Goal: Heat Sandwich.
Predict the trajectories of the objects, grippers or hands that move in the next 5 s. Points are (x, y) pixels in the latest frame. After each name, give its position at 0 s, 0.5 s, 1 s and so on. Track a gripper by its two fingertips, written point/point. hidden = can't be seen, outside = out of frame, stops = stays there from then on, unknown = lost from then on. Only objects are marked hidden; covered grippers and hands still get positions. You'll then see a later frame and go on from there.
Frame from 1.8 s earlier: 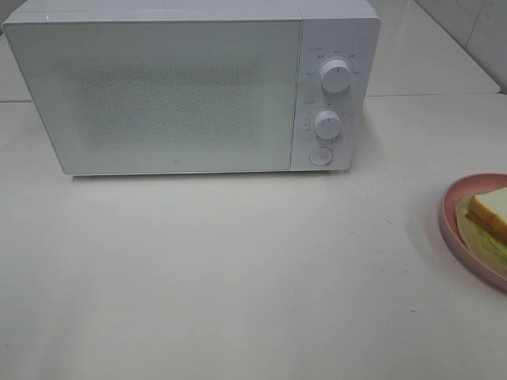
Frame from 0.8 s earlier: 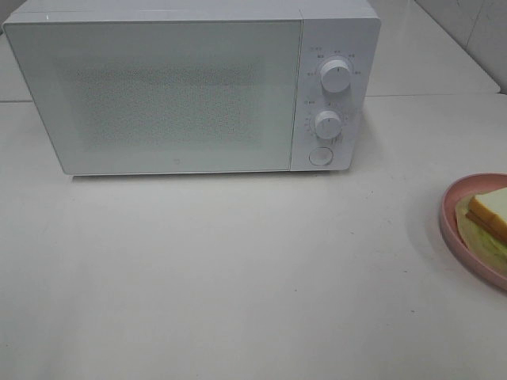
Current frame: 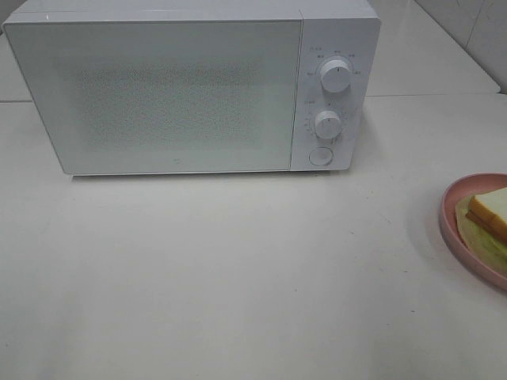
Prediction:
black robot gripper: outside outside outside outside outside (367, 175)/(374, 176) (361, 180)/(369, 182) (359, 183)/(364, 187) (357, 185)/(359, 192) (351, 182)/(352, 190) (341, 169)/(341, 177)

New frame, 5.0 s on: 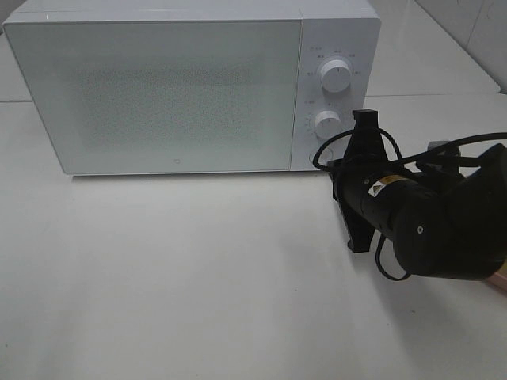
white microwave door: (162, 98) (162, 98) (162, 98) (162, 98) (157, 104) (135, 132) (112, 160) (96, 174) (92, 176) stops
black robot gripper: (341, 169)/(341, 177) (336, 161)/(337, 168) (328, 158)/(328, 164) (322, 156)/(322, 162) (319, 154)/(320, 161) (319, 154)/(320, 160) (319, 153)/(320, 159) (319, 153)/(320, 159) (320, 152)/(321, 159) (321, 166)/(324, 170) (322, 189)/(327, 190)

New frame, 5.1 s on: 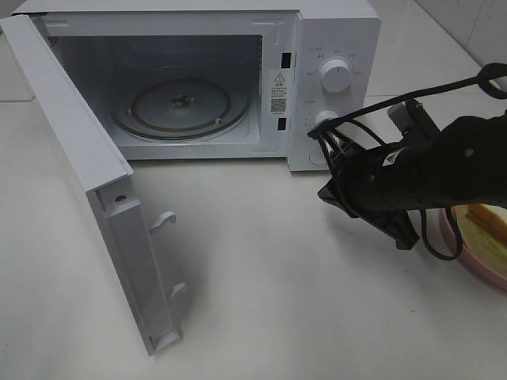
black robot gripper: (322, 194)/(328, 194) (342, 245)/(352, 240) (392, 253)/(408, 244) (414, 260)/(447, 244) (429, 261)/(469, 240) (428, 265)/(472, 242) (423, 271)/(470, 245) (417, 277)/(468, 249) (441, 267)/(459, 250) (452, 258)/(459, 249) (459, 257)/(466, 246)

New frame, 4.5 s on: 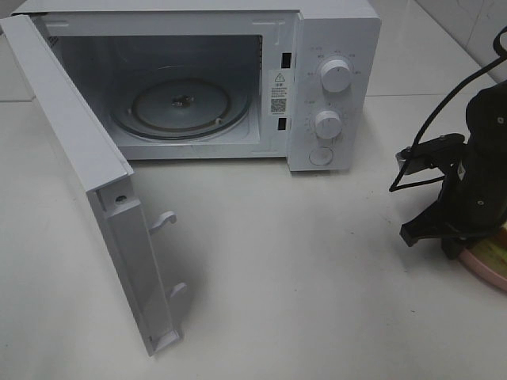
pink plate with sandwich: (505, 232) (505, 226) (505, 217) (505, 214) (505, 211) (504, 209) (494, 213) (469, 215) (438, 220) (390, 232) (337, 234)
black robot gripper: (452, 258)/(459, 249) (459, 257)/(466, 246) (464, 250)/(471, 240) (470, 251)/(475, 241) (475, 253)/(479, 242) (477, 260)/(480, 249) (472, 271)/(475, 259) (460, 281)/(461, 268) (444, 291)/(444, 278) (415, 301)/(414, 287) (377, 298)/(376, 284)

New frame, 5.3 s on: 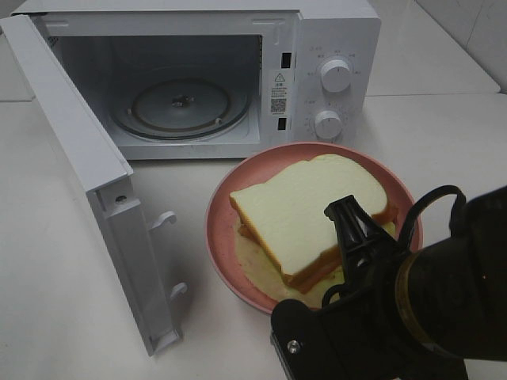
pink plate with sandwich: (314, 230) (302, 231) (299, 215) (275, 205) (247, 196) (226, 179) (205, 162) (192, 144) (178, 131) (174, 123) (172, 119)
black robot gripper: (358, 291)/(358, 277) (356, 283)/(356, 269) (360, 260)/(360, 247) (341, 243)/(341, 231) (313, 230)/(313, 218) (288, 210)/(288, 199) (263, 188)/(263, 178) (245, 168)/(245, 158) (229, 153)/(229, 143) (221, 144)/(221, 134) (214, 139)/(214, 130)

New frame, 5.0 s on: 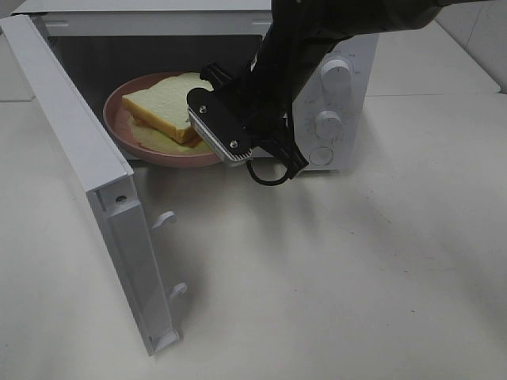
pink plate with sandwich: (172, 119) (175, 112) (162, 104) (161, 101) (159, 94) (156, 84) (156, 88) (158, 93) (159, 96) stops
black robot gripper: (214, 139)/(214, 130) (212, 132)/(212, 123) (196, 124)/(196, 116) (190, 121)/(190, 113) (187, 114)/(187, 105) (182, 105)/(182, 96) (182, 109)/(182, 100) (186, 117)/(186, 104) (190, 123)/(190, 104) (195, 128)/(195, 104) (205, 124)/(205, 97)

